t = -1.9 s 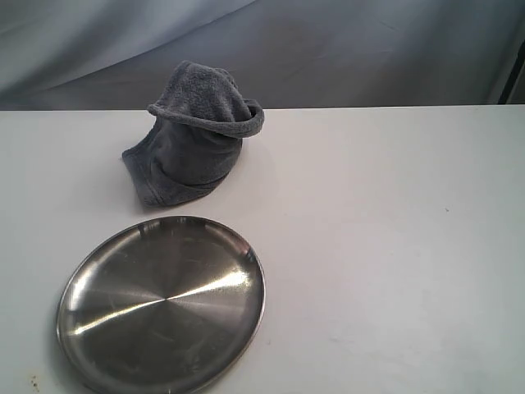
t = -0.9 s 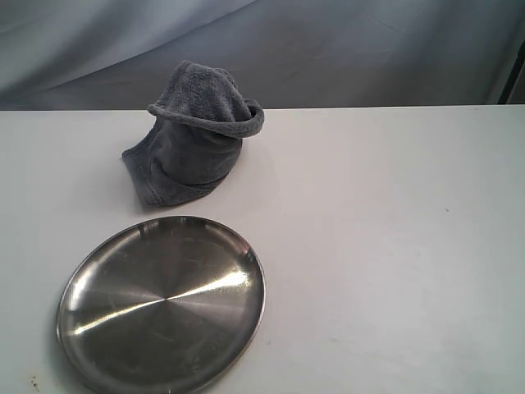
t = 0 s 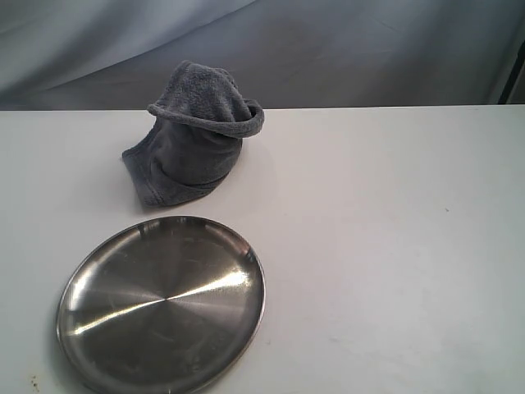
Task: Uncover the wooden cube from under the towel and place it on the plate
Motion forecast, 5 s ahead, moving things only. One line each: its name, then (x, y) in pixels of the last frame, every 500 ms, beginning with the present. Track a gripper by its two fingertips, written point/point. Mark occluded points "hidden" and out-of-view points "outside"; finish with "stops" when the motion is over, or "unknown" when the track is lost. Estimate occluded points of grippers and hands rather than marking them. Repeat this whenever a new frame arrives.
robot's right gripper: outside outside outside outside outside (518, 238)/(518, 238) (488, 254)/(488, 254) (470, 250)/(470, 250) (470, 232)/(470, 232) (477, 227)/(477, 227) (519, 209)/(519, 209)

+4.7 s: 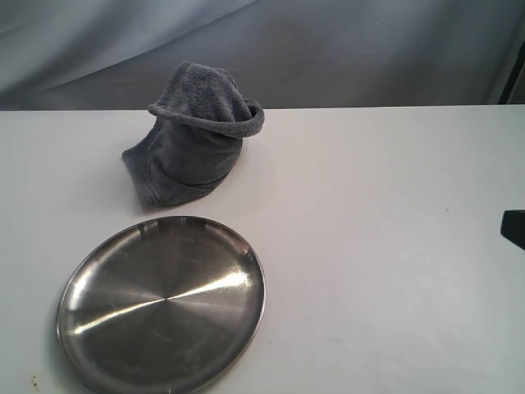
robot's right gripper: (502, 223)/(502, 223) (501, 208)/(501, 208) (506, 207)/(506, 207) (506, 207)/(506, 207) (517, 210)/(517, 210) outside outside outside outside outside (368, 106)/(368, 106)

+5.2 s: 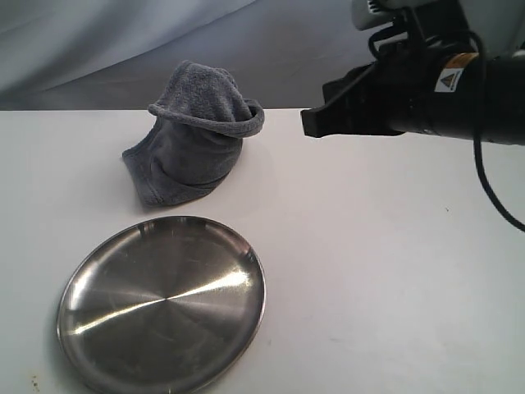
robot's right gripper: (330, 94)/(330, 94) (317, 75)/(317, 75) (317, 68)/(317, 68) (278, 83)/(352, 46) (275, 53)/(360, 19) (245, 81)/(317, 49) (211, 77)/(213, 76) (154, 42)/(155, 42) (258, 51)/(258, 51) (211, 145)/(211, 145) (164, 59)/(164, 59)

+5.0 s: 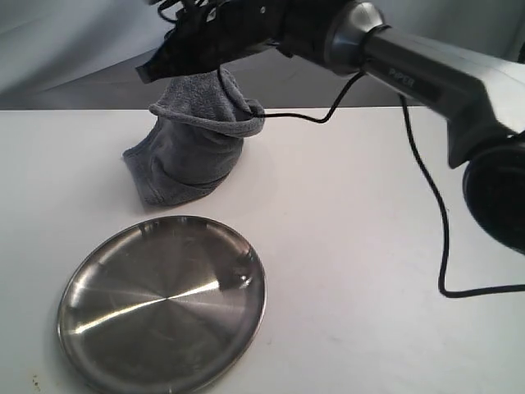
robot's right gripper: (164, 59)/(164, 59) (239, 96)/(239, 96) (141, 121)/(141, 121) (184, 57)/(184, 57) (215, 97)/(225, 89) (188, 105)/(237, 72) (185, 98)/(232, 74) (196, 119)/(230, 101) (215, 119)/(216, 119) (223, 134)/(224, 134) (247, 113)/(247, 112)

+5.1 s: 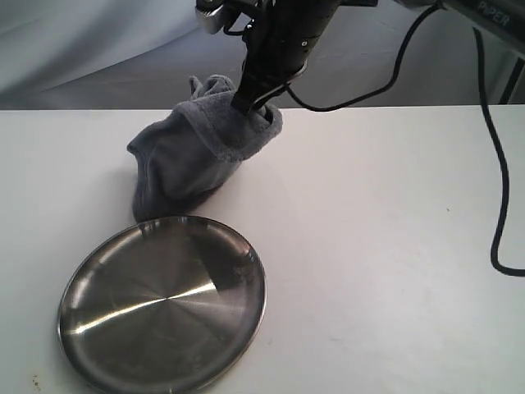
grey towel: (199, 145) (206, 135) (203, 137) (207, 120) (214, 116) (221, 113) (230, 115) (243, 126) (272, 144) (339, 123) (345, 97)
wooden cube: hidden hidden hidden hidden hidden hidden hidden (212, 149) (228, 165) (246, 156) (243, 153)
robot's right gripper: (250, 104)/(251, 104) (252, 71)/(252, 70) (235, 73)/(235, 72) outside outside outside outside (269, 2)/(270, 1) (344, 33)/(344, 32) outside outside

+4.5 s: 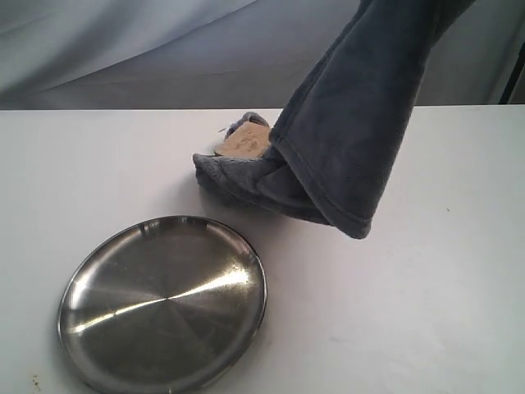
grey towel: (339, 123) (345, 97) (376, 87) (405, 92) (423, 111) (441, 131) (457, 189) (474, 246) (437, 190) (414, 207) (395, 258)
wooden cube: (246, 156) (243, 153) (245, 164) (248, 172) (250, 170) (253, 167) (254, 173) (255, 178) stops
robot's right gripper: outside outside outside outside outside outside outside outside outside outside (368, 164)/(369, 164)

